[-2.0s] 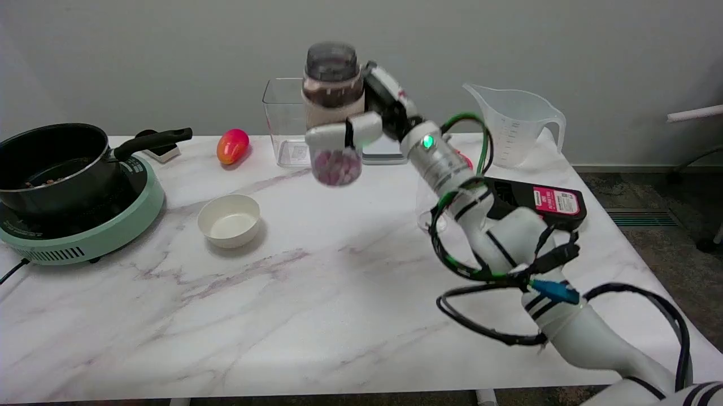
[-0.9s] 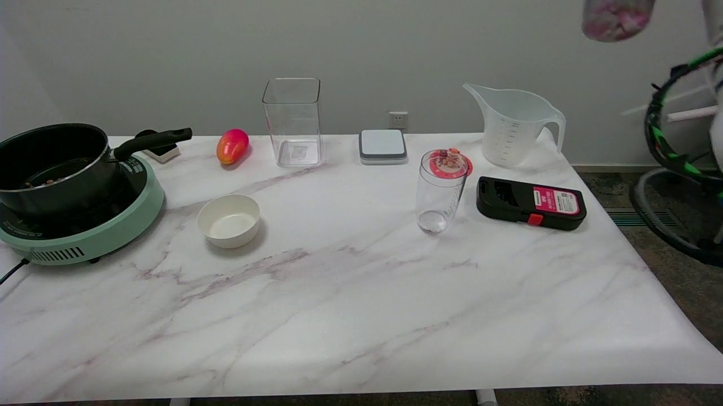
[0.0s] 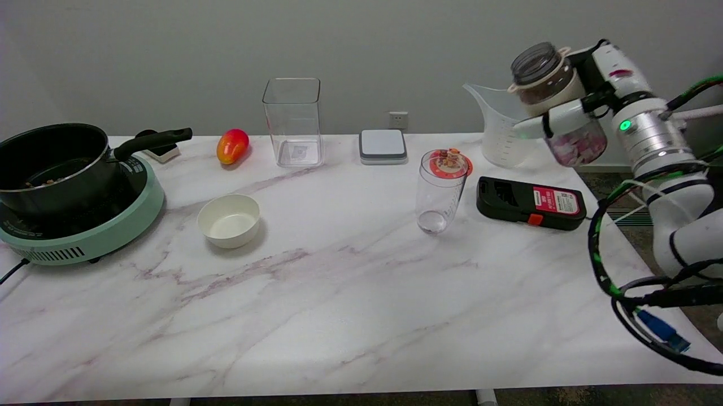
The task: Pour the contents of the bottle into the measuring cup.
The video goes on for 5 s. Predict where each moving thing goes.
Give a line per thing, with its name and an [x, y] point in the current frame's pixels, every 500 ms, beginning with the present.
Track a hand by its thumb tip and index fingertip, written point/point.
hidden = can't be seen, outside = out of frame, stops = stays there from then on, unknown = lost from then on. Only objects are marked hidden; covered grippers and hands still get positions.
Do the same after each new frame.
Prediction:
clear bottle with beige sleeve: [558, 106] [532, 135] [517, 151] [513, 156] [511, 163] [508, 167] [519, 169] [534, 165] [536, 167] [533, 163] [527, 155]
pink and white candies: [578, 147] [557, 171] [544, 185] [538, 192] [537, 198] [534, 202] [546, 203] [561, 197] [567, 194] [567, 186] [562, 174]
five-fingered robot hand: [514, 131]/[547, 68] [490, 159]/[522, 97] [475, 176]/[507, 112] [471, 181]/[504, 116] [470, 188]/[503, 123] [469, 192]/[502, 126] [480, 193]/[512, 127] [498, 188]/[529, 124] [504, 192]/[524, 127] [504, 191]/[516, 125] [501, 186]/[506, 119]

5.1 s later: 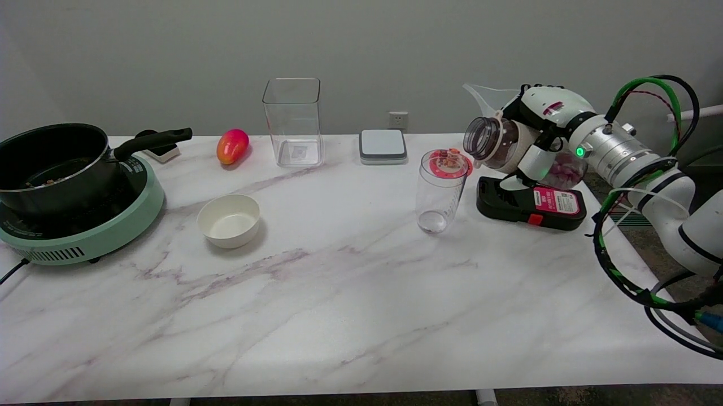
clear bottle with beige sleeve: [525, 153] [525, 156] [528, 160] [525, 155] [520, 145] [516, 135] [512, 135] [508, 134] [504, 134] [503, 130] [503, 126]
pink and white candies: [561, 171] [561, 173] [565, 177] [562, 173] [556, 162] [551, 148] [545, 145] [538, 142] [529, 139] [519, 137] [507, 135]
five-fingered robot hand: [500, 185]/[504, 117] [502, 189]/[502, 121] [507, 191]/[506, 124] [503, 185]/[505, 118] [499, 177]/[498, 111] [499, 170]/[489, 106] [499, 172]/[483, 106] [498, 174]/[477, 106] [497, 177]/[470, 108] stops

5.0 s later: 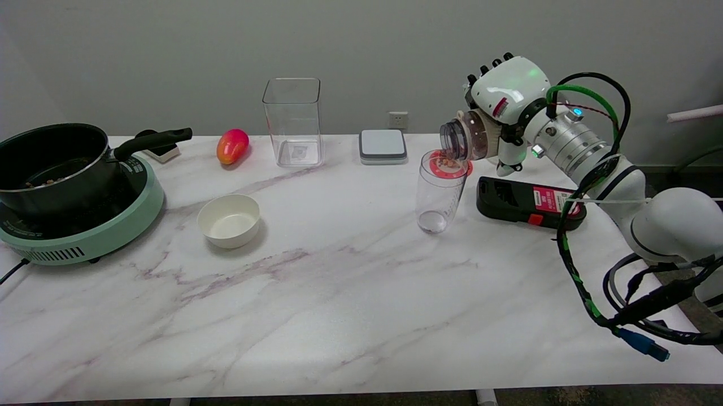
clear bottle with beige sleeve: [503, 126] [503, 126] [504, 125] [505, 122] [508, 118] [511, 114] [511, 112] [512, 111] [513, 109] [516, 105] [516, 100]
pink and white candies: [507, 135] [499, 136] [496, 136] [493, 136] [489, 135] [486, 134] [483, 136] [478, 140] [472, 152] [462, 172] [458, 179]
five-fingered robot hand: [498, 174]/[467, 105] [499, 173]/[467, 104] [500, 173]/[468, 103] [502, 170]/[468, 101] [505, 166]/[469, 99] [508, 161]/[470, 97] [510, 159]/[469, 96] [511, 157]/[468, 96] [513, 155]/[468, 95] [518, 150]/[470, 93] [520, 146]/[468, 92]

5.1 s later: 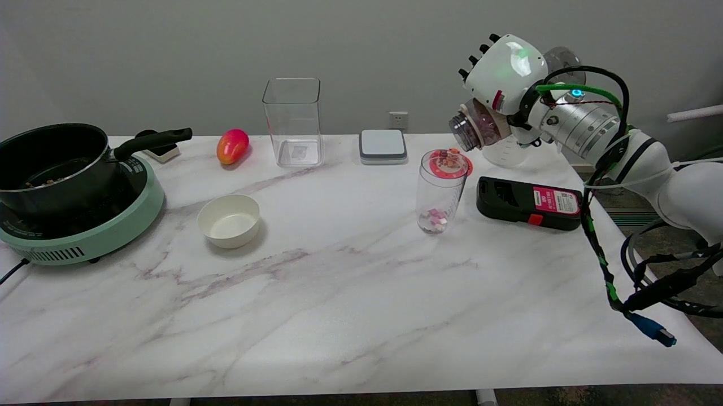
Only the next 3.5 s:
clear bottle with beige sleeve: [516, 99] [513, 97] [512, 94] [513, 88] [515, 85] [510, 85] [505, 85] [500, 86]
pink and white candies: [458, 179] [443, 202] [435, 217] stops
five-fingered robot hand: [521, 145]/[468, 91] [518, 145]/[463, 92] [517, 142]/[461, 91] [519, 137]/[461, 87] [522, 133]/[462, 85] [518, 133]/[457, 87] [514, 134]/[452, 90] [511, 134]/[446, 92]

